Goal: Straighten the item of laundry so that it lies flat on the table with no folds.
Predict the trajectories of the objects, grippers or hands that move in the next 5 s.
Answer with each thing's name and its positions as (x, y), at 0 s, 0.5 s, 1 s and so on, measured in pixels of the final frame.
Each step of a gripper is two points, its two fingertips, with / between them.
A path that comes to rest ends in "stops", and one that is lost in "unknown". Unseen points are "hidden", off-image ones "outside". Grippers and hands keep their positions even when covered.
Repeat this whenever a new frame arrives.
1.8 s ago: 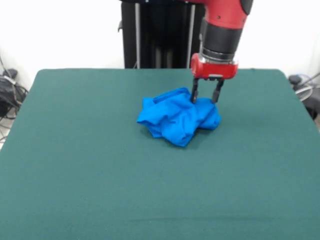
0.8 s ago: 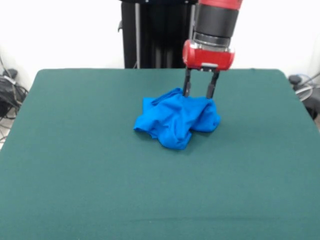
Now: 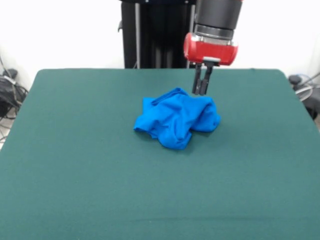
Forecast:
blue shirt: (176, 118) (176, 118) (176, 118) (175, 119) (174, 119) (174, 119) (173, 121) (173, 122) (173, 123) (172, 127) (169, 145)
gripper: (201, 93)/(201, 93) (202, 95)/(202, 95) (209, 114)/(209, 114) (185, 126)/(185, 126) (171, 129)/(171, 129) (173, 129)/(173, 129) (171, 141)/(171, 141) (171, 143)/(171, 143) (170, 145)/(170, 145) (170, 147)/(170, 147) (169, 173)/(169, 173)

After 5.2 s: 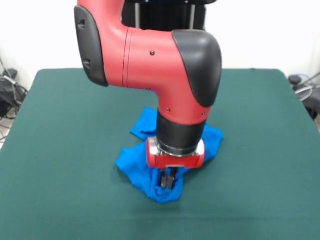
gripper: (167, 189)/(167, 189) (173, 225)/(173, 225) (178, 220)/(178, 220) (192, 142)/(192, 142) (202, 110)/(202, 110) (193, 106)/(193, 106) (159, 130)/(159, 130) (152, 150)/(152, 150) (170, 155)/(170, 155) (178, 162)/(178, 162) (158, 175)/(158, 175)

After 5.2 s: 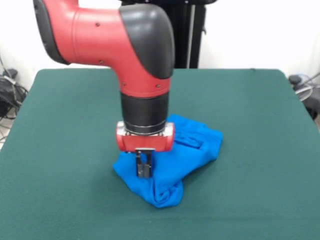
blue shirt: (166, 157) (166, 157) (166, 157) (165, 156) (155, 155) (148, 155) (141, 153) (130, 152) (119, 151) stops
gripper: (147, 177)/(147, 177) (144, 176)/(144, 176) (152, 176)/(152, 176) (158, 176)/(158, 176) (117, 167)/(117, 167) (104, 167)/(104, 167) (94, 161)/(94, 161) (51, 141)/(51, 141) outside outside outside

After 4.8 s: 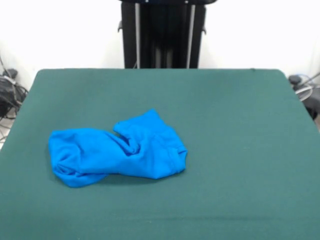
gripper: outside (53, 118)/(53, 118) (141, 118)/(141, 118) (175, 116)/(175, 116) (174, 120)/(174, 120) (161, 121)/(161, 121) (156, 118)/(156, 118) (164, 123)/(164, 123) (169, 127)/(169, 127) (153, 126)/(153, 126) (147, 126)/(147, 126)

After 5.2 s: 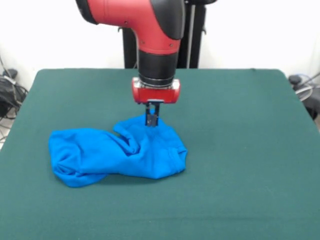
gripper: (153, 125)/(153, 125) (169, 124)/(169, 124) (160, 125)/(160, 125) (140, 127)/(140, 127) (140, 127)/(140, 127) (142, 129)/(142, 129) (142, 129)/(142, 129) (142, 128)/(142, 128) (140, 131)/(140, 131) (140, 135)/(140, 135) (152, 138)/(134, 137)

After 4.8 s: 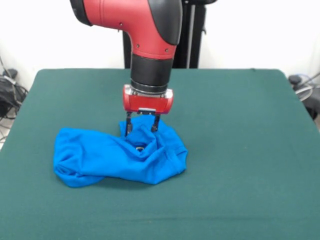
gripper: (152, 138)/(134, 137) (152, 138)/(134, 137) (147, 140)/(142, 139) (144, 140)/(144, 140) (144, 140)/(144, 140) (143, 135)/(143, 135) (162, 136)/(162, 136) (175, 140)/(175, 140) (163, 140)/(163, 140) (122, 124)/(122, 124) (138, 118)/(129, 118)

